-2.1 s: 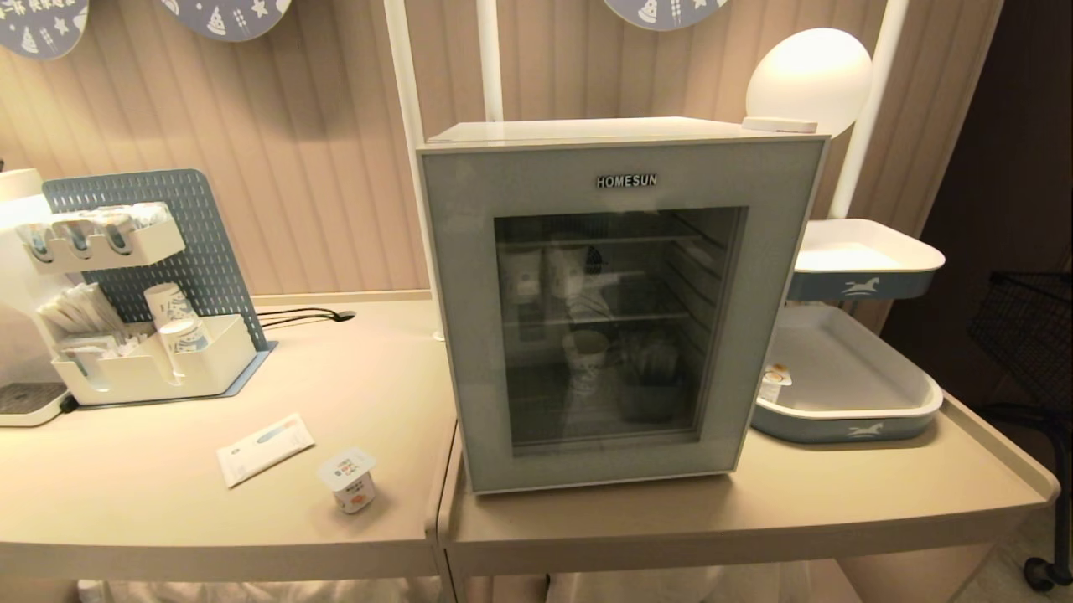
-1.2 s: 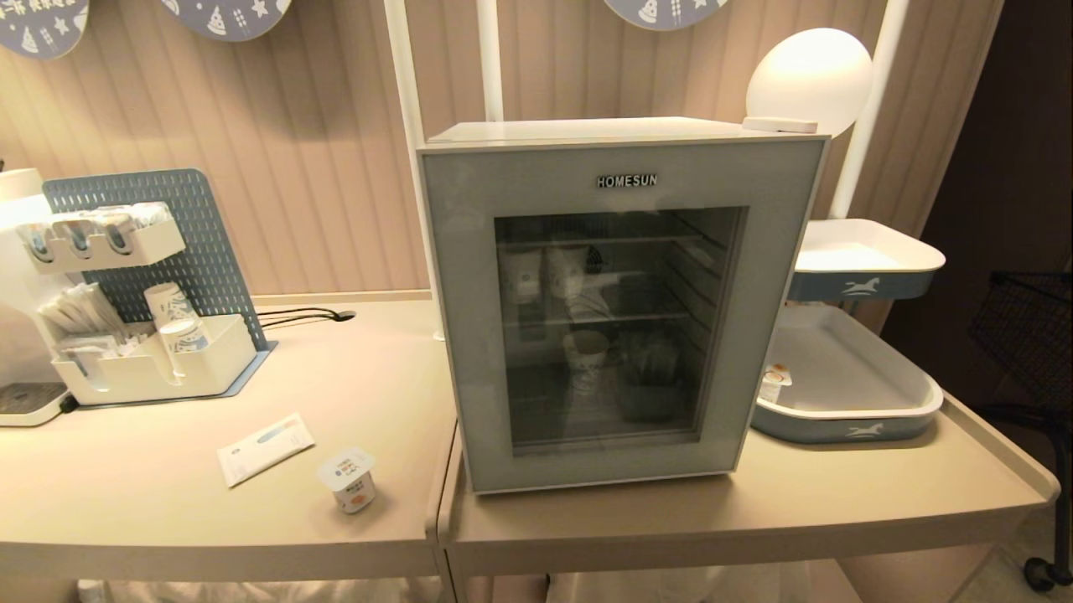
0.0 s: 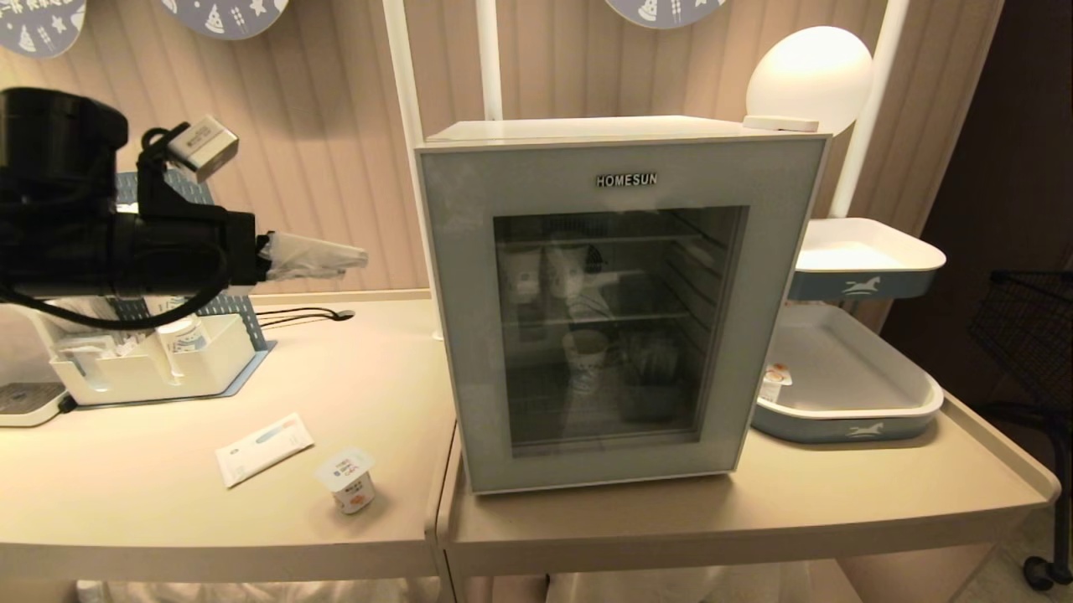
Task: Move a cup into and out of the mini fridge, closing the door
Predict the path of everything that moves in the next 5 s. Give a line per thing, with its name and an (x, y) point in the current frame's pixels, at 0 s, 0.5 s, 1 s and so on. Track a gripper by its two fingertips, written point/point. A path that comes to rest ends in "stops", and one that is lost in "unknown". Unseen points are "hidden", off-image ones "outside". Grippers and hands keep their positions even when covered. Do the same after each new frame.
mini fridge glass door: (617, 313) (617, 313) (617, 313) (617, 313) (619, 313) (626, 323) (639, 344) (651, 365) (662, 378) (740, 386) (902, 391)
robot's left gripper: (336, 259)/(358, 248) (396, 320)/(391, 333) (435, 343)/(429, 355) (440, 339)/(442, 355) (453, 341)/(456, 357) (480, 369)/(480, 391) (477, 413)/(466, 462) (438, 462)/(426, 531) (487, 445)/(488, 447) (611, 543)/(613, 547) outside

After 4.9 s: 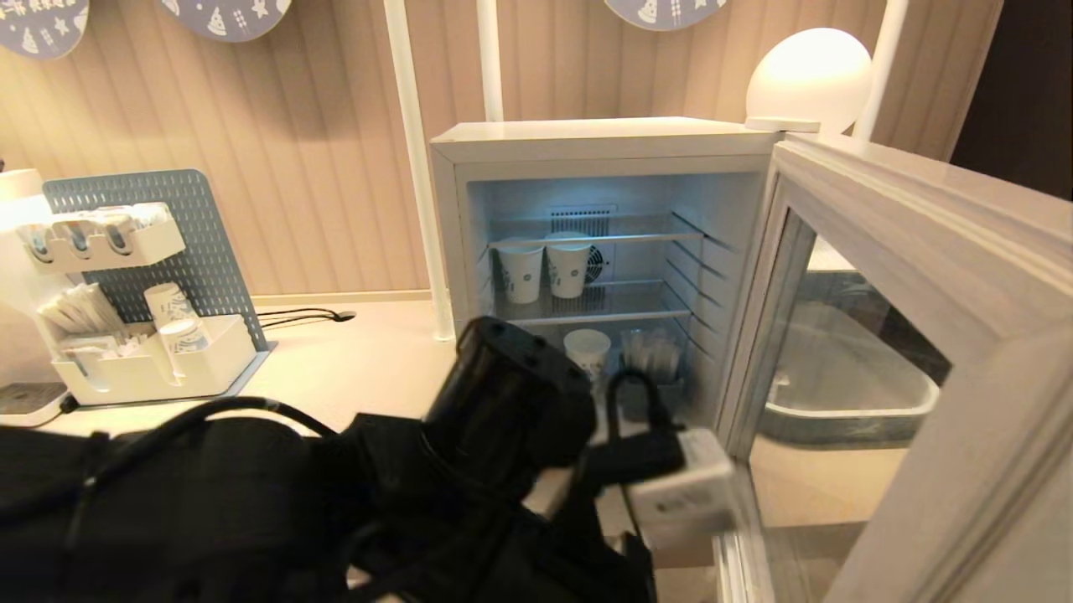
mini fridge glass door: (899, 394) (911, 384) (917, 382) (914, 384) (914, 384) (903, 374) (892, 364) (862, 343) (880, 337) (923, 331) (961, 324)
small sealed yogurt cup: hidden hidden (349, 481) (349, 481) (349, 481) (358, 462) (367, 444) (382, 414) (410, 406) (458, 404) (513, 404)
robot's left gripper: outside (696, 549)/(701, 554) (166, 194)/(170, 192) outside outside outside stops

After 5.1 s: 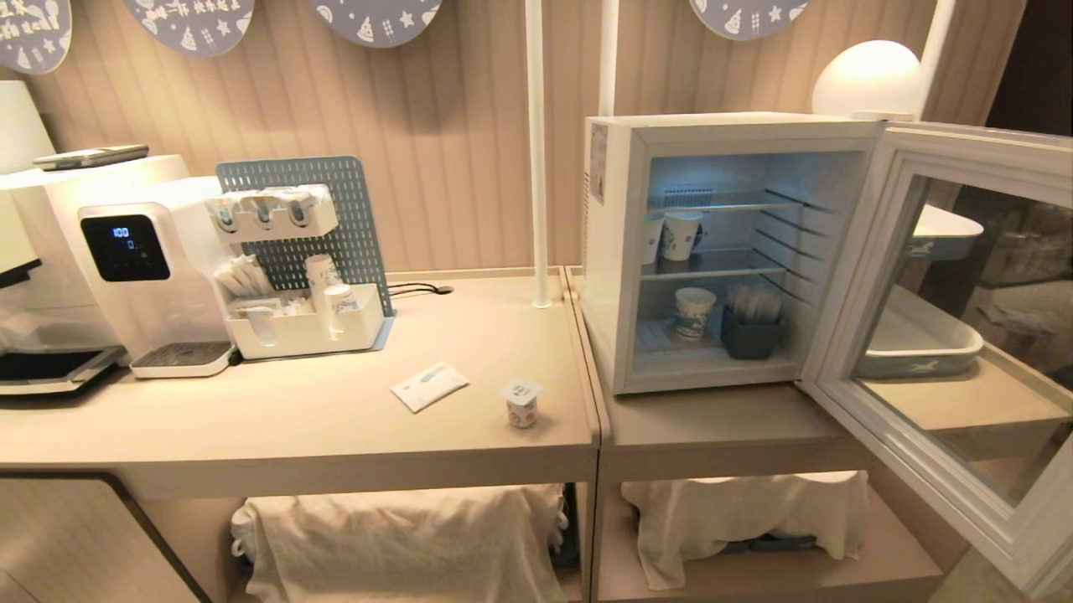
mini fridge glass door: (966, 323) (997, 319) (1026, 312) (1043, 308) stops
small sealed yogurt cup: (520, 404) (576, 402) (630, 400) (676, 399) stops
robot's right gripper: outside outside outside outside outside outside (870, 505)/(873, 504) (731, 470)/(742, 468) (694, 418)/(739, 416) (660, 429)/(717, 423) (650, 409)/(710, 405)

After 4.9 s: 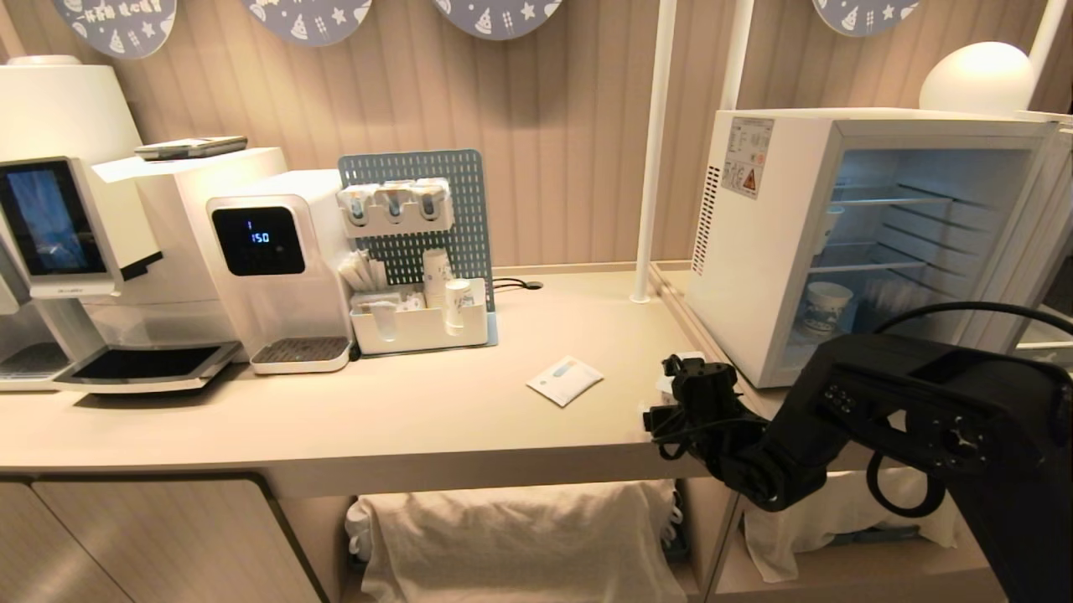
small sealed yogurt cup: (676, 399) (676, 399) (676, 399) (676, 397) (704, 365) (733, 332) hidden hidden hidden hidden hidden
robot's right gripper: (649, 413)/(708, 408) (657, 405)/(718, 402) (651, 394)/(710, 390) (660, 393)/(712, 389) (673, 393)/(700, 391) (700, 344)/(731, 342) (975, 222)/(1042, 228) outside stops

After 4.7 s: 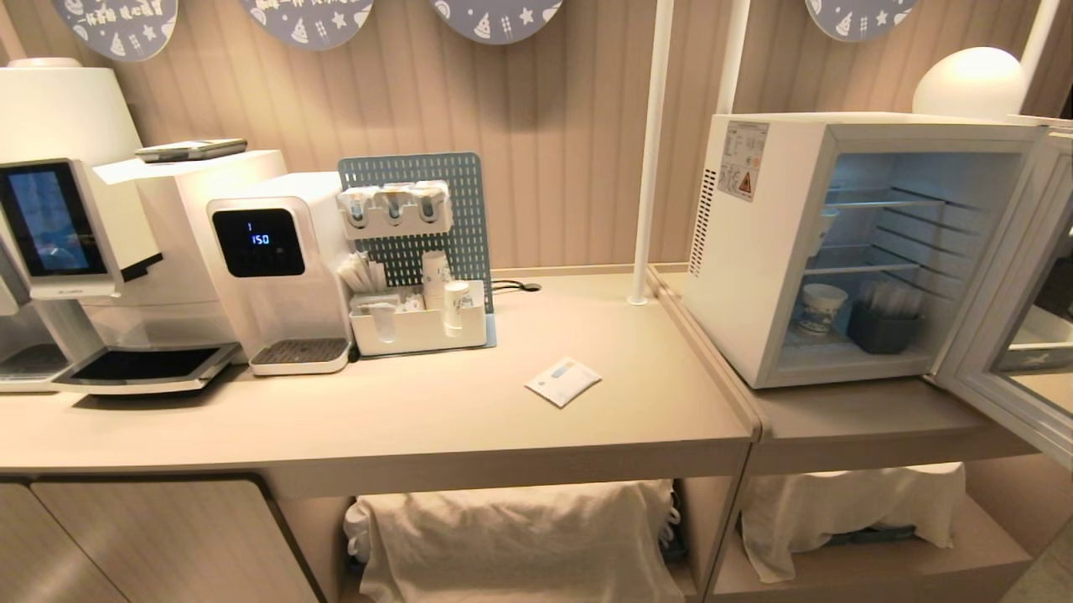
mini fridge glass door: (1040, 308) (1015, 314) (990, 319) (965, 325) (979, 338) (1001, 357) stops
small sealed yogurt cup: hidden hidden hidden hidden hidden hidden hidden (878, 327) (851, 315) (810, 298) (793, 288)
robot's right gripper: outside outside outside outside outside outside outside (958, 351)/(1007, 351) (827, 303)/(863, 304) (795, 296)/(828, 297) (783, 283)/(812, 284)

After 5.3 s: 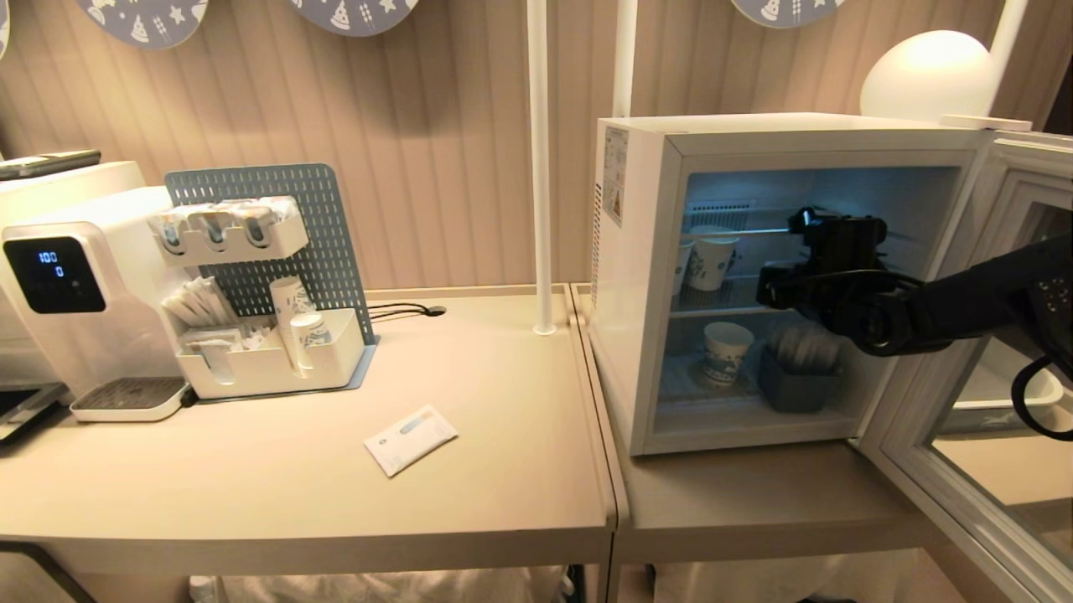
robot's right gripper: (774, 284)/(801, 285) (769, 295)/(795, 296) (765, 307)/(791, 308) (752, 308)/(777, 310) (745, 313)/(781, 314) (743, 313)/(793, 315) (749, 309)/(809, 312) (756, 311)/(824, 314) (775, 313)/(860, 316) (881, 325)/(895, 325) outside

